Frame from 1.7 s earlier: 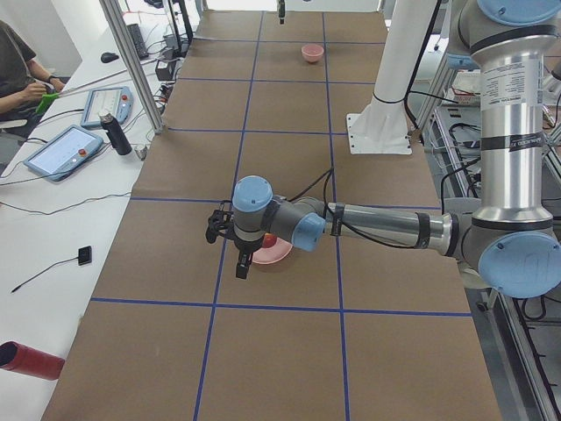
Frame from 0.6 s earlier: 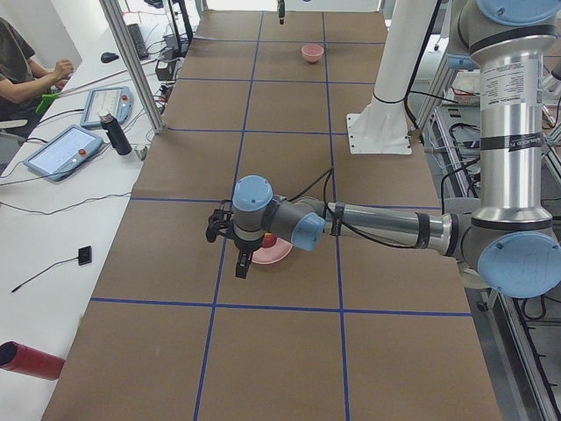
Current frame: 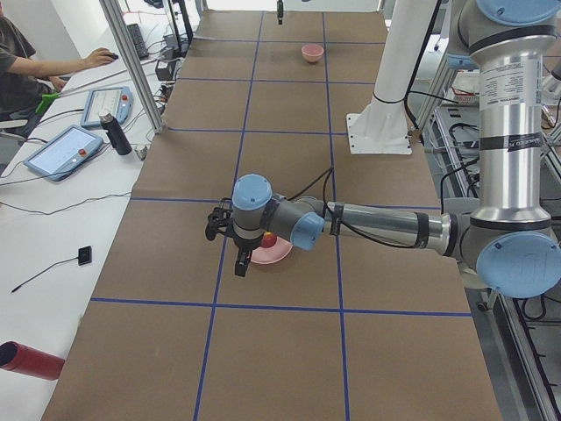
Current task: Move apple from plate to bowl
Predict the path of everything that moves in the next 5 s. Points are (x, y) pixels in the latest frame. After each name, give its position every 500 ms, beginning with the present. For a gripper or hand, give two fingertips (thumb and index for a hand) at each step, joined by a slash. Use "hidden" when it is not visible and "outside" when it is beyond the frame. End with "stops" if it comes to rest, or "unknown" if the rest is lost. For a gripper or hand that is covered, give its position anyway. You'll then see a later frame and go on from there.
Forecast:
small pink bowl: (312, 53) (312, 53) (312, 53) (312, 53) (312, 53) (312, 53) (311, 52) (309, 50) (305, 51) (294, 57) (286, 69)
left gripper: (239, 275)/(241, 268) (237, 274)/(239, 267) (236, 269)/(238, 262) (239, 255)/(241, 249) (240, 252)/(242, 246) (241, 250)/(243, 244) (242, 248)/(244, 242) (243, 246)/(245, 240) (248, 244)/(249, 238) (258, 241)/(260, 234) (264, 241)/(265, 233)
right gripper: (280, 25)/(280, 22) (283, 26)/(283, 23) (288, 28)/(288, 25) (297, 32)/(297, 30) (303, 39)/(302, 36) (309, 45)/(308, 43) (310, 48)/(309, 45) (308, 46)/(307, 44) (303, 47)/(303, 45) (293, 53)/(293, 50) (286, 64)/(286, 61)
human hand on the left: (109, 60)/(117, 55) (97, 68)/(105, 64) (89, 74)/(96, 71) stops

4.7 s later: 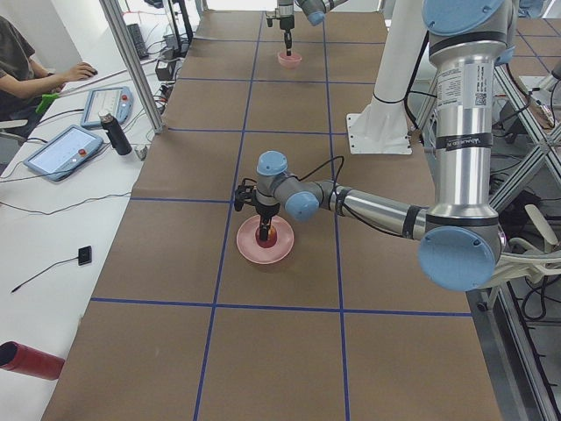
red apple: (266, 235) (266, 235) (266, 235) (266, 230) (261, 196) (262, 170) (266, 146) (269, 122) stops
small pink bowl: (289, 60) (283, 76) (278, 92) (273, 107) (272, 116) (271, 120) stops
left gripper: (263, 240)/(265, 232) (264, 242)/(265, 233) (265, 243)/(266, 234) (265, 240)/(266, 229) (260, 204)/(261, 196) (262, 176)/(263, 169) (268, 152)/(268, 145) (273, 127)/(273, 121) (272, 123)/(272, 118) stops
right gripper: (288, 55)/(288, 53) (284, 71)/(284, 68) (279, 87)/(279, 83) (274, 101)/(274, 98) (273, 110)/(273, 106) outside outside outside outside (274, 47)/(274, 44) (274, 47)/(274, 44)

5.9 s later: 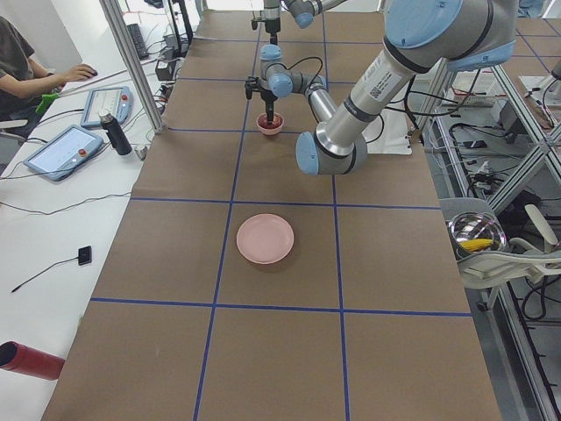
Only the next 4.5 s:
left gripper: (270, 124)/(270, 118) (262, 148)/(260, 142) (254, 173)/(251, 167) (243, 209)/(240, 203) (231, 250)/(228, 244) (227, 275)/(225, 268) (234, 277)/(232, 270) (238, 278)/(237, 272) stops
right gripper: (273, 47)/(273, 44) (272, 42)/(272, 39) (270, 37)/(270, 35) (269, 30)/(269, 27) (267, 21)/(267, 19) (266, 16)/(267, 13) stops

